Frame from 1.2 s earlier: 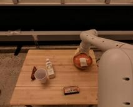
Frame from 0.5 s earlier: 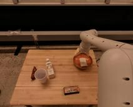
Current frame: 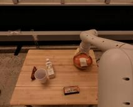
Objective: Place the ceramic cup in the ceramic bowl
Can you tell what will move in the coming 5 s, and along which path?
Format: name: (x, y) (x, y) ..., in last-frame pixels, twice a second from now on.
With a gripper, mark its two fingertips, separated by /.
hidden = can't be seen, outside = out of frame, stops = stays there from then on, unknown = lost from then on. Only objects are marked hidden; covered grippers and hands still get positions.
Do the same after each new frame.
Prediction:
translucent plastic cup: (41, 76) (41, 76) (41, 76) (41, 76) (41, 76) (41, 76) (41, 76) (41, 76) (41, 76) (43, 75) (45, 74)
robot's right gripper: (74, 56)/(87, 56) (74, 56)/(87, 56) (74, 56)/(87, 56) (71, 57)/(84, 56) (61, 66)/(73, 61) (49, 69)/(61, 61) (44, 74)/(55, 64) (42, 75)/(53, 65) (40, 75)/(52, 67) (42, 77)/(51, 70) (47, 74)/(49, 72)

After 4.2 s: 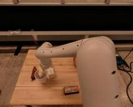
translucent plastic cup: (41, 76) (44, 75) (46, 74) (53, 68) (63, 58) (73, 52) (78, 53) (78, 55) (79, 56) (81, 57) (81, 57)
white rectangular packet: hidden hidden (84, 62) (84, 62) (84, 62) (84, 62) (84, 62) (84, 62) (85, 62) (86, 62) (86, 62)
robot's right gripper: (40, 76)/(52, 68) (44, 76)/(50, 71) (49, 72)/(49, 72) (57, 64)/(58, 64) (67, 55)/(68, 55) (78, 51)/(78, 51) (82, 52)/(83, 52) (78, 54)/(84, 55) (77, 54)/(88, 56) (81, 54)/(92, 57) (82, 54)/(93, 57)

